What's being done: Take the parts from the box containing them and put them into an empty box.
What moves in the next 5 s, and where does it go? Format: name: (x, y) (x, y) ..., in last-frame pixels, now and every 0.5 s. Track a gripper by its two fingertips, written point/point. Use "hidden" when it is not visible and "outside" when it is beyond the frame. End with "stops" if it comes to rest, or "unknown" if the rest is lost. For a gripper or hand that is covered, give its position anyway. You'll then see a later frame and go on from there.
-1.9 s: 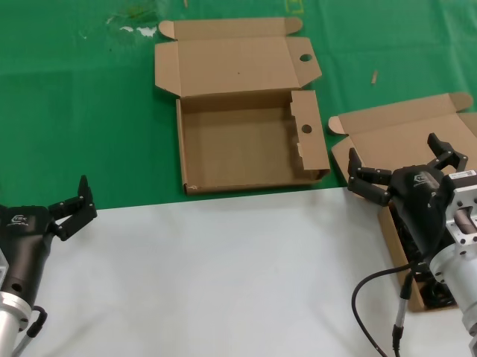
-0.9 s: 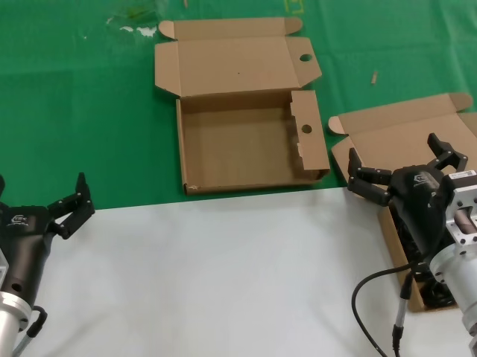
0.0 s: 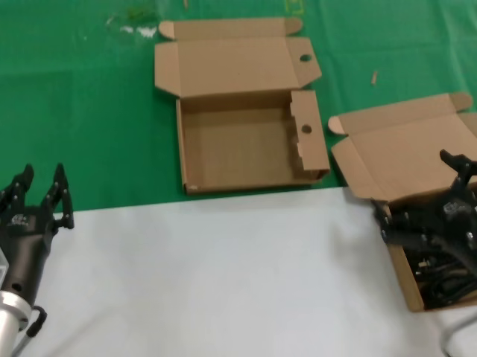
bundled black power cord: (444, 225) (444, 225) (444, 225) (444, 225) (444, 225) (441, 216) (440, 206) (442, 193) (442, 176) (446, 185) (442, 207)
robot's left gripper: (27, 168)/(57, 167) (37, 166)/(48, 166) stops
robot's right gripper: (372, 203)/(439, 158) (430, 287)/(452, 211) (459, 281)/(453, 205) (455, 259)/(443, 187) (453, 254)/(443, 191) (442, 235)/(436, 193) (443, 207)/(441, 190) (444, 198)/(443, 189) (448, 177)/(448, 167) (461, 183)/(460, 172) (465, 211)/(464, 201)

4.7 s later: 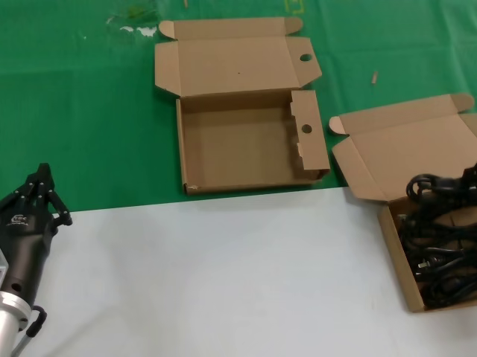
bundled black power cord: (449, 196) (437, 215) (434, 221) (435, 221) (432, 219) (437, 217) (445, 199) (368, 156) (294, 120) (250, 119) (217, 151)
robot's right gripper: (464, 198)/(462, 187) (465, 221)/(464, 208) (468, 238)/(466, 215) (439, 241)/(439, 205) (428, 233)/(429, 210) (434, 230)/(434, 217) (447, 212)/(447, 199) (384, 151)/(383, 137) (297, 127)/(296, 113) (247, 125)/(246, 112) (242, 132)/(240, 114)

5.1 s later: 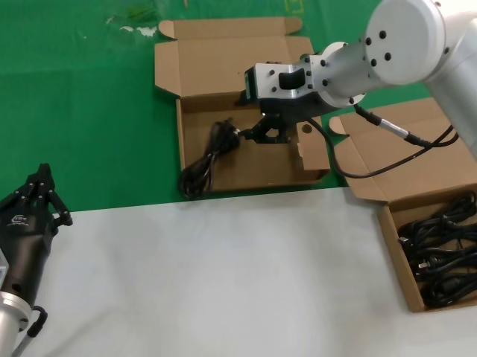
robot's left gripper: (40, 166)/(45, 166) (40, 166)/(45, 166) (40, 166)/(45, 166) (37, 166)/(48, 166) (23, 168)/(61, 168) (6, 174)/(74, 173) outside/(79, 176) stops
robot's right gripper: (244, 132)/(241, 112) (244, 122)/(245, 79) (245, 130)/(265, 59) (236, 132)/(267, 53) (232, 124)/(280, 51) (250, 117)/(312, 59) (287, 122)/(358, 82) (336, 143)/(411, 123) (353, 153)/(428, 139) stops

